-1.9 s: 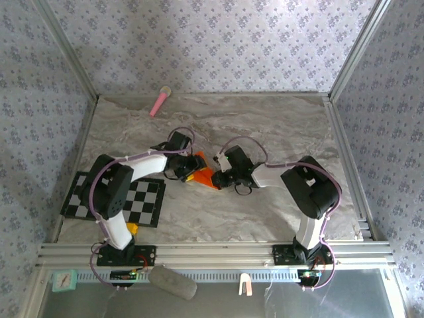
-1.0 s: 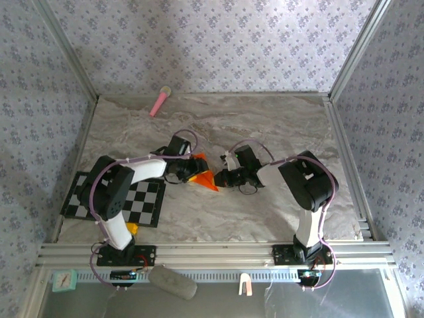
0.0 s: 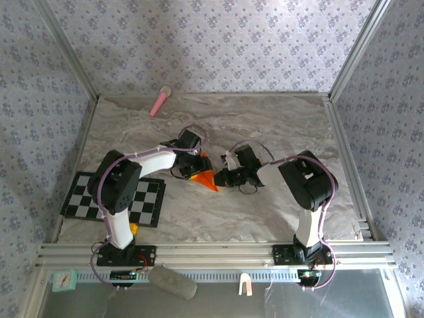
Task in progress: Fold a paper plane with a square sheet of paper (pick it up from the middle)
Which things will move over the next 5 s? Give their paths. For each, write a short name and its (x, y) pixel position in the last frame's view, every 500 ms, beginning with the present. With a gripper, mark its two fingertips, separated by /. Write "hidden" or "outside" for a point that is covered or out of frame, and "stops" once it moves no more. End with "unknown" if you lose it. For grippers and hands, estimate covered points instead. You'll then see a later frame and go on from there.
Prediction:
robot's left gripper: (197, 175)/(209, 170) (197, 166)/(209, 160) (205, 170)/(209, 167) (207, 172)/(210, 170) stops

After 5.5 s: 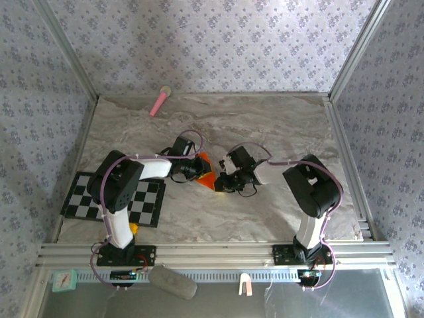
robot's left gripper: (209, 173)/(211, 171) (209, 173)/(211, 172) (209, 173)/(212, 171) (210, 172)/(212, 170) (205, 166)/(208, 164) (206, 168)/(208, 166) (205, 167)/(207, 166) (205, 167)/(207, 166) (208, 167)/(211, 166) (208, 173)/(210, 173) (202, 169)/(203, 168)
robot's right gripper: (215, 190)/(216, 190) (216, 183)/(217, 184) (215, 183)/(215, 183) (216, 184)/(216, 184) (217, 184)/(217, 184) (218, 184)/(218, 184) (217, 182)/(217, 182) stops

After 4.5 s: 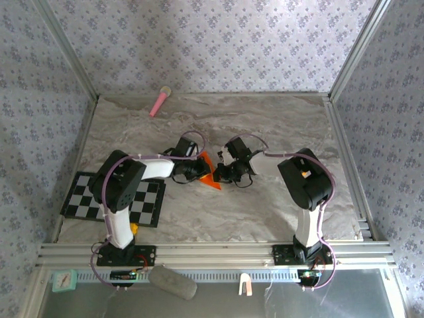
robot's left gripper: (209, 173)/(210, 173) (202, 169)/(203, 168) (186, 156)/(187, 156) (201, 153)/(202, 153) (208, 171)/(209, 170) (191, 156)/(193, 155) (187, 147)/(189, 146) (202, 167)/(203, 167) stops
robot's right gripper: (214, 181)/(214, 181) (215, 181)/(215, 181) (215, 181)/(215, 181) (214, 181)/(214, 181) (215, 181)/(215, 181) (215, 181)/(215, 181) (215, 181)/(215, 181) (214, 182)/(215, 182) (211, 175)/(211, 175) (211, 179)/(211, 179) (221, 192)/(221, 192)

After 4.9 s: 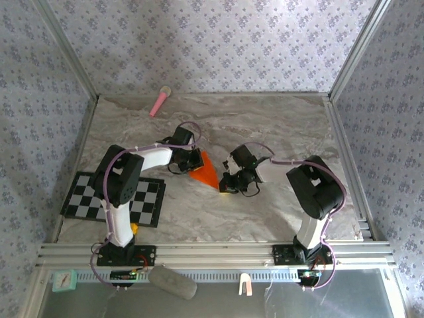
orange folded paper: (201, 168) (201, 168) (201, 168) (201, 166) (201, 155) (201, 141) (202, 137) (200, 136) (197, 139) (197, 145) (197, 151)
robot's left gripper: (201, 166)/(201, 166) (196, 157)/(203, 152) (180, 169)/(191, 158) (180, 166)/(193, 155) (192, 158)/(203, 147) (203, 147)/(210, 140) (207, 142)/(210, 137) (207, 142)/(207, 141) (198, 142)/(200, 142) (193, 154)/(195, 155) (194, 158)/(198, 161)
robot's right gripper: (220, 192)/(220, 192) (216, 173)/(220, 174) (211, 165)/(213, 166) (209, 164)/(209, 164) (211, 147)/(211, 147) (212, 138)/(212, 138) (214, 133)/(214, 133) (215, 133)/(216, 135) (241, 143)/(252, 145) (256, 155)/(269, 158) (259, 156)/(273, 159)

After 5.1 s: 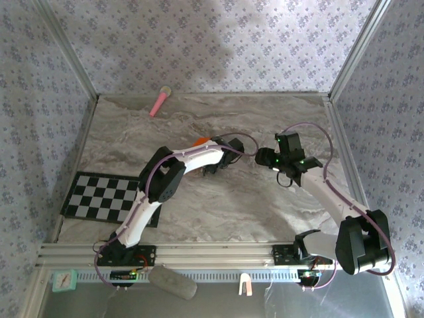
orange folded paper: (197, 152) hidden (196, 156) (199, 158) (207, 164) (211, 170) (211, 170) (211, 170) (211, 170) (211, 170) (216, 167)
robot's left gripper: (195, 159)/(199, 162) (205, 173)/(214, 175) (187, 157)/(201, 155) (188, 160)/(202, 156) (199, 170)/(210, 162) (202, 177)/(210, 169) stops
robot's right gripper: (260, 156)/(273, 159) (261, 155)/(274, 159) (251, 157)/(263, 161) (245, 160)/(257, 164) (231, 164)/(240, 170) (219, 177)/(224, 183) (218, 178)/(222, 182) (217, 174)/(221, 178) (219, 177)/(222, 181) (219, 176)/(221, 178) (221, 176)/(221, 176)

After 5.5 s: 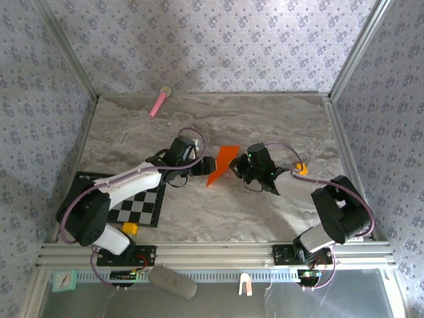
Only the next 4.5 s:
orange folded paper: (223, 163) (224, 162) (225, 162) (228, 164) (229, 165) (229, 166) (229, 167) (230, 168) stops
robot's left gripper: (198, 167)/(213, 165) (211, 173)/(224, 183) (216, 173)/(222, 181) (219, 175)/(221, 177) (219, 176)/(220, 177) (221, 178)/(222, 179) (220, 177)/(222, 180) (220, 179)/(222, 182) (221, 181)/(221, 182) (219, 183)/(219, 183)
robot's right gripper: (230, 165)/(230, 165) (232, 166)/(232, 166) (232, 166)/(232, 166) (233, 165)/(234, 166) (230, 161)/(239, 171) (230, 168)/(236, 175) (233, 172)/(233, 173) (233, 172)/(233, 172) (234, 164)/(243, 175) (245, 157)/(255, 170)

